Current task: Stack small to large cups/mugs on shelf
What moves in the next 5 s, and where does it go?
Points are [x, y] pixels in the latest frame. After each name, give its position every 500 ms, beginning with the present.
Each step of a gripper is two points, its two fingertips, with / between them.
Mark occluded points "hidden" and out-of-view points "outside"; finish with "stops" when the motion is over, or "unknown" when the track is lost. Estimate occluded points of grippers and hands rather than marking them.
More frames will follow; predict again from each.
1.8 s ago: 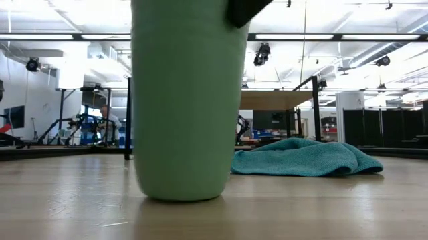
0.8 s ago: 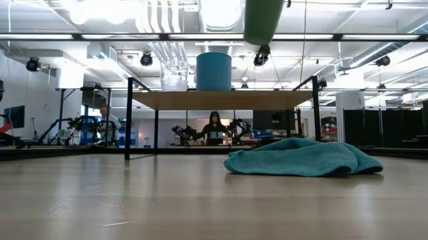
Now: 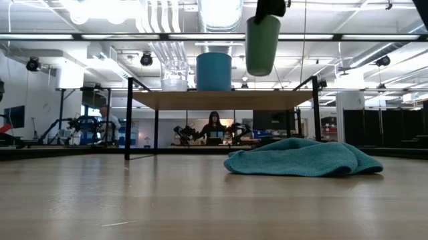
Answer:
tall green cup: [262, 45] [258, 55] [260, 60] [261, 66] stops
robot's right gripper: [257, 24]/[257, 24] [254, 34]/[254, 34] [253, 41]/[253, 41] [254, 46]/[255, 47] [254, 48]/[255, 51] [254, 46]/[256, 48] [250, 17]/[251, 20] outside outside outside outside

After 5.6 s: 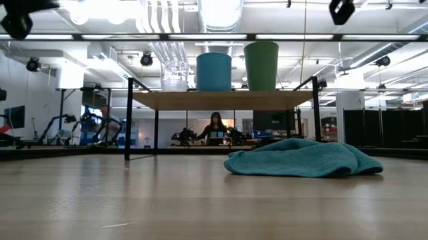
robot's left gripper: outside outside [69, 0]/outside [85, 8]/[84, 2] [101, 41]/[99, 36] [108, 55]/[107, 50] [110, 58]/[108, 53] [110, 59]/[108, 54] stops
robot's right gripper: outside outside outside [361, 7]/[355, 13] [361, 6]/[356, 13] [361, 8]/[355, 14] [360, 18]/[354, 24] [354, 37]/[349, 42] [348, 52]/[344, 57] [346, 56]/[343, 61] [346, 56]/[343, 61]

